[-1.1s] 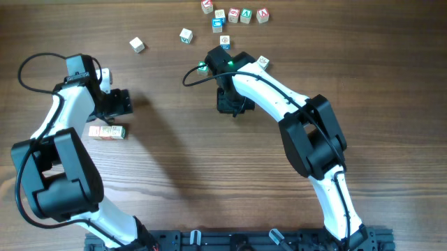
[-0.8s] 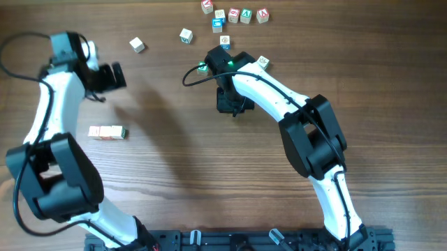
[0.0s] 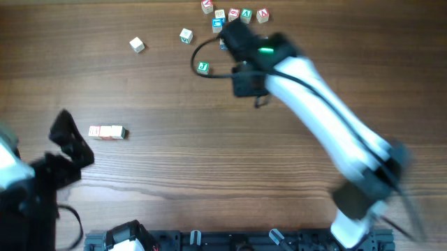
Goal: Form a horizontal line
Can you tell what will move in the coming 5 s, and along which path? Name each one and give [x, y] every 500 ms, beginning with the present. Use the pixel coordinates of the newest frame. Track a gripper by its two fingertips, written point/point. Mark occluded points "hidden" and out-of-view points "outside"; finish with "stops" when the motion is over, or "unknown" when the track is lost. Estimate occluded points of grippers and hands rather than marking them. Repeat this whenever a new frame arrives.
left gripper: [0, 132]/[64, 109] [15, 161]/[81, 137] [28, 176]/[92, 151] [29, 178]/[94, 153] stops
right gripper: [236, 82]/[267, 79] [323, 88]/[379, 76] [358, 114]/[435, 94] [366, 85]/[433, 77] [337, 121]/[393, 109] [322, 130]/[368, 120] [316, 129]/[355, 124] stops

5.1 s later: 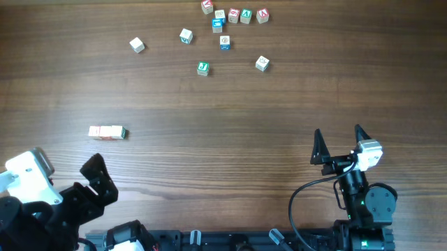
left gripper: [33, 176]/[98, 153] [43, 176]/[109, 163] [69, 151]/[126, 151] [115, 131]/[159, 138] [137, 127]/[175, 134] [134, 130]/[171, 134] stops

